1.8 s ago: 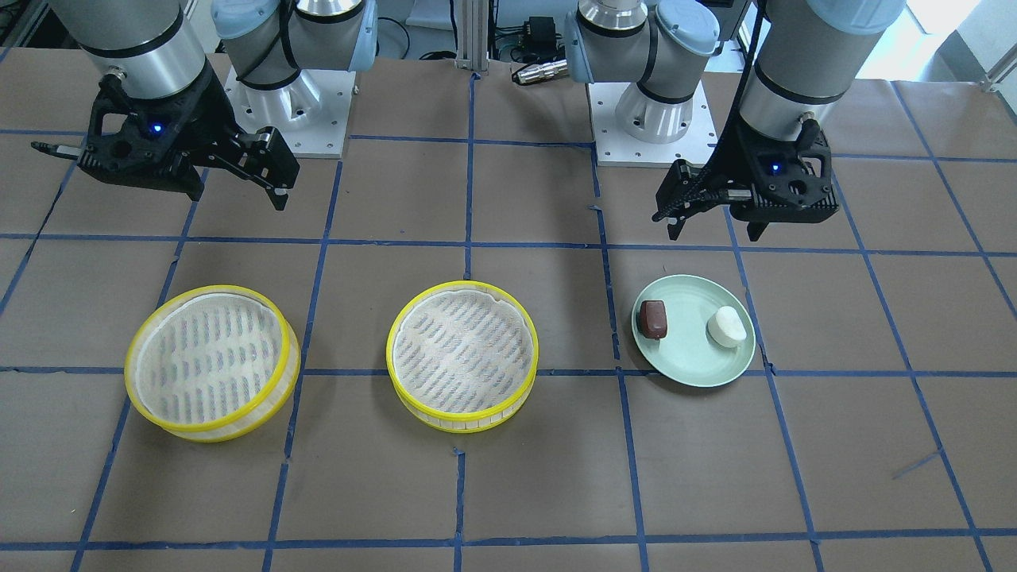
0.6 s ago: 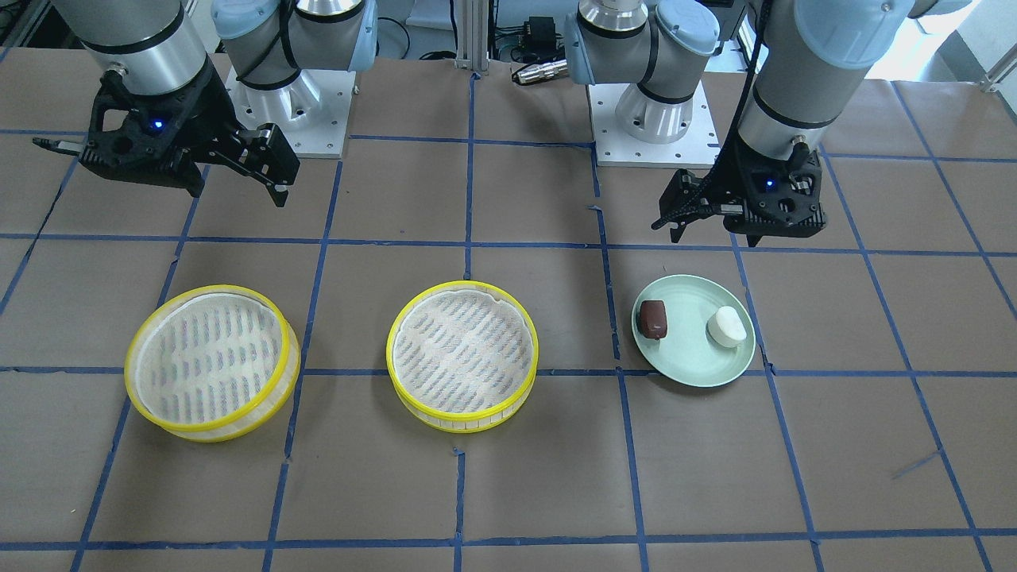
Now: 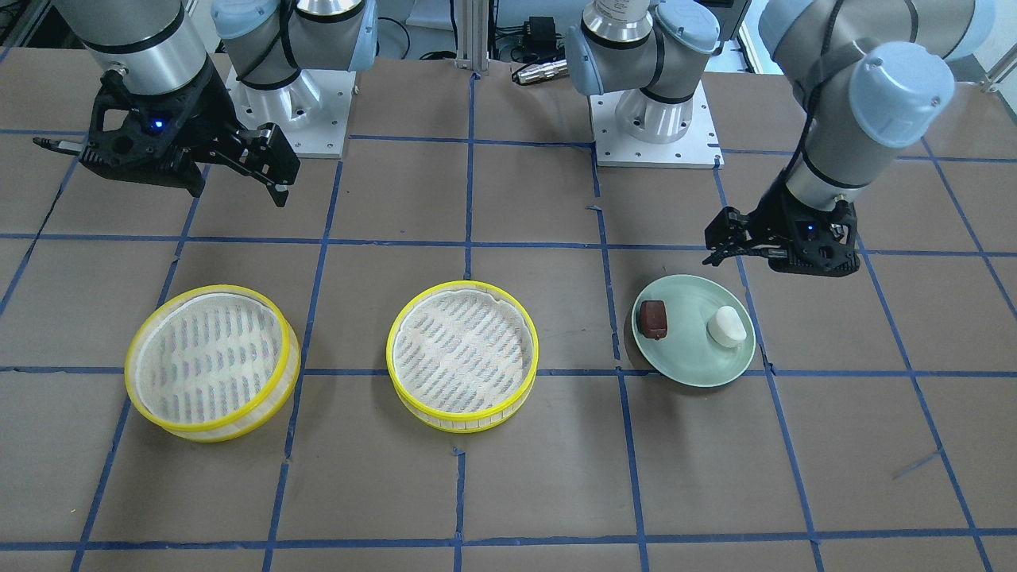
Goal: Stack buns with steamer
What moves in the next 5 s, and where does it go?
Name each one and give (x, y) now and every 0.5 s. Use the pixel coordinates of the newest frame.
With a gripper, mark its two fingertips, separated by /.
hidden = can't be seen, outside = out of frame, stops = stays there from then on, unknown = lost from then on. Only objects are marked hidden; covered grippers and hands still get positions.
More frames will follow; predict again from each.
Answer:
white bun: (726, 326) (726, 326) (726, 326) (727, 329) (727, 336) (728, 343) (724, 347) (719, 349) (699, 347) (676, 345) (644, 342)
robot's left gripper: (774, 266)/(713, 261) (778, 303)/(726, 301) (753, 305)/(708, 304) (741, 312)/(707, 312) (730, 320)/(715, 320) (725, 324)/(723, 324) (722, 332)/(719, 332) (717, 332)/(714, 333) (710, 328)/(707, 328) (703, 330)/(700, 330) (602, 329)/(599, 329)
robot's right gripper: (280, 200)/(204, 191) (280, 201)/(204, 192) (281, 200)/(205, 191) (281, 200)/(205, 191) (281, 200)/(205, 191) (281, 202)/(205, 193) (284, 195)/(207, 187) (288, 213)/(212, 205) (224, 272)/(150, 275) (152, 339)/(82, 348) (164, 367)/(110, 376)

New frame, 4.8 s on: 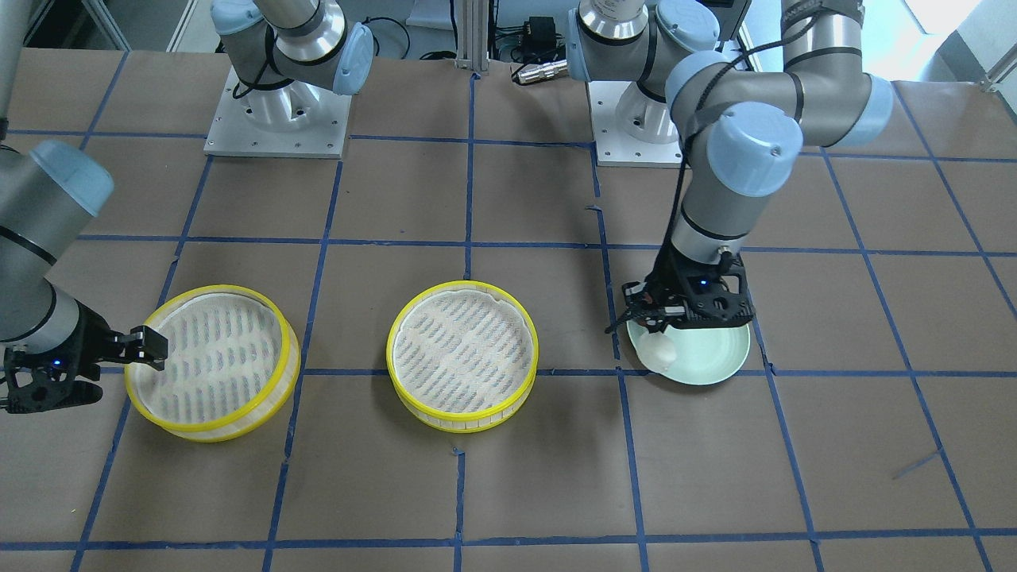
white bun: (661, 343) (610, 340) (559, 337) (509, 334) hidden hidden hidden hidden hidden hidden hidden
yellow-rimmed steamer tray: (211, 362) (200, 358) (189, 354) (178, 350) (270, 344) (365, 339) (461, 334) stops
robot's left gripper: (653, 332)/(650, 332) (508, 321)/(505, 320) (476, 326)/(455, 326) (516, 327)/(453, 323) (654, 329)/(587, 321) (773, 241)/(700, 240) (772, 194)/(698, 192) (755, 195)/(683, 189) stops
robot's right gripper: (159, 363)/(100, 372) (159, 369)/(119, 376) (115, 373)/(109, 375) (101, 363)/(95, 364) (164, 368)/(158, 369) (325, 351)/(320, 352) (388, 337)/(382, 338) (389, 341)/(383, 342) (386, 340)/(381, 341) (387, 340)/(381, 341) (401, 330)/(353, 335)

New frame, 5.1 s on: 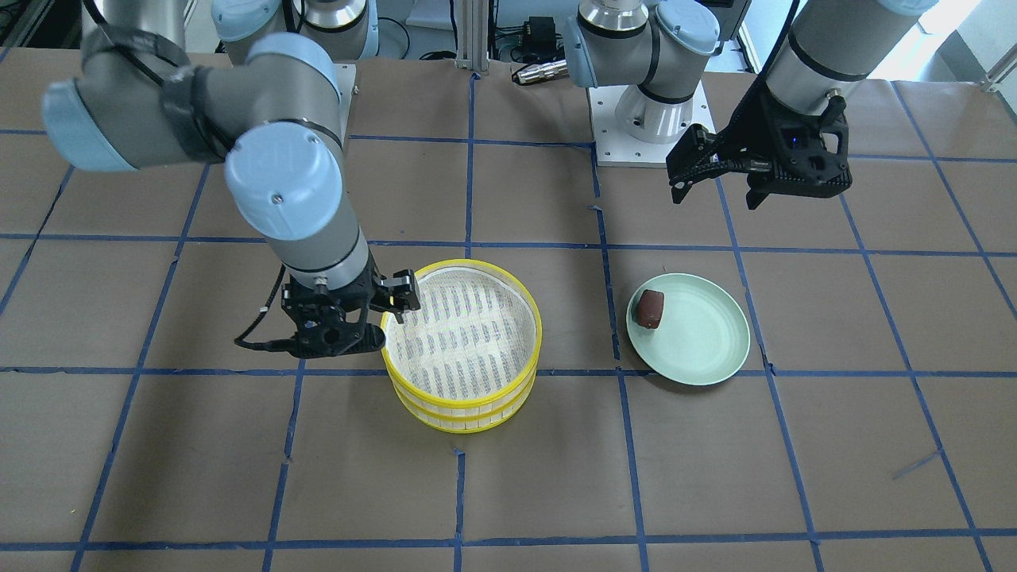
brown bun: (650, 308) (650, 308) (650, 308) (650, 309) (650, 311) (648, 313) (587, 320) (526, 326) (470, 335) (475, 339) (480, 343)
robot's left gripper: (745, 204)/(677, 199) (720, 245)/(659, 241) (692, 295)/(638, 293) (676, 302)/(629, 301) (664, 300)/(632, 299) (654, 303)/(648, 303) (677, 309)/(673, 310) (571, 305)/(567, 305) (472, 325)/(465, 326) (493, 317)/(437, 322) (616, 309)/(543, 300)
robot's right gripper: (395, 317)/(341, 324) (325, 198)/(247, 204) (308, 163)/(223, 168) (295, 168)/(208, 170) (269, 171)/(179, 167) (268, 170)/(178, 167) (268, 170)/(177, 167) (269, 170)/(178, 167) (269, 170)/(179, 167) (282, 172)/(196, 172) (290, 171)/(204, 172)

